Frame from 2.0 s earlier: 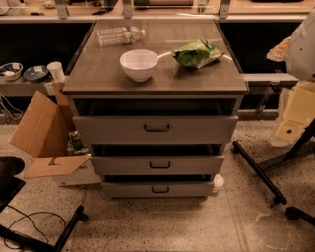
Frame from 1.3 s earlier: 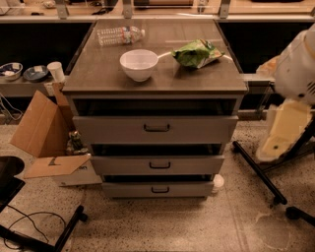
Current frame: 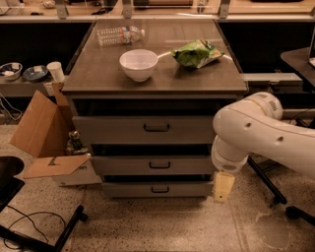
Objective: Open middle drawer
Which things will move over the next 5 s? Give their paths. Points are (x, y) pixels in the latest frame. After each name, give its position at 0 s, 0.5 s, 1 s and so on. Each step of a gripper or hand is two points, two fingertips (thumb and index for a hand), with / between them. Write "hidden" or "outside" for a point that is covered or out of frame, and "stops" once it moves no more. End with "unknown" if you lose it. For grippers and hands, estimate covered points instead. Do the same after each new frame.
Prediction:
robot gripper: (220, 200)/(218, 198) (222, 200)/(219, 198) (216, 200)/(213, 198) (205, 199)/(204, 197) (201, 194)/(200, 191) (197, 192)/(197, 189) (195, 192)/(195, 189) (191, 191)/(191, 184) (189, 186)/(190, 176) (189, 181)/(190, 171) (189, 184)/(190, 175)

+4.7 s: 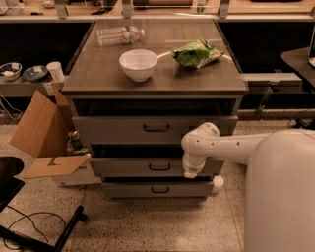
gray drawer with black handle: (157, 161) (157, 164) (157, 165) (157, 165) (157, 165) (157, 165) (157, 170) (157, 175) stops
robot gripper: (190, 180)/(190, 171) (188, 186)/(190, 178) (187, 190)/(189, 183) (186, 193)/(187, 187) (184, 196)/(185, 190) (182, 196)/(185, 187) (192, 196)/(194, 185) (210, 201)/(209, 193) (215, 204)/(214, 196) (196, 200)/(197, 191) (187, 204)/(188, 195)

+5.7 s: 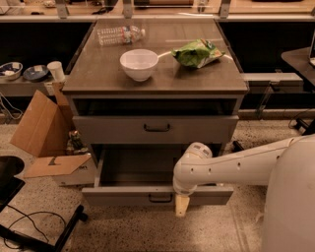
gray drawer with black handle: (157, 176) (157, 176) (157, 176) (158, 180) (158, 187) (158, 188) (158, 189) (158, 189) (158, 190) (158, 191) (158, 193)
robot gripper: (180, 216)/(181, 206) (182, 218)/(183, 207) (187, 221)/(187, 210) (191, 222)/(192, 206) (195, 222)/(196, 212) (196, 225)/(197, 214) (197, 226)/(197, 215) (197, 228)/(198, 217) (198, 229)/(198, 218) (199, 232)/(199, 221) (199, 237)/(200, 225)

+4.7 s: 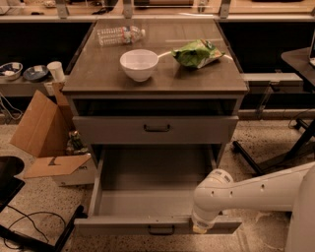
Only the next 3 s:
gray drawer with black handle: (158, 191) (158, 194) (158, 198) stops
robot gripper: (199, 233)/(199, 221) (200, 239)/(200, 227) (201, 247)/(202, 235) (201, 250)/(202, 238) (200, 248)/(201, 236) (200, 250)/(202, 239) (203, 250)/(203, 243)
human hand: outside outside (292, 111)/(288, 118) (310, 81)/(304, 88) (313, 80)/(307, 86) (279, 120)/(274, 131) (235, 164)/(229, 168)

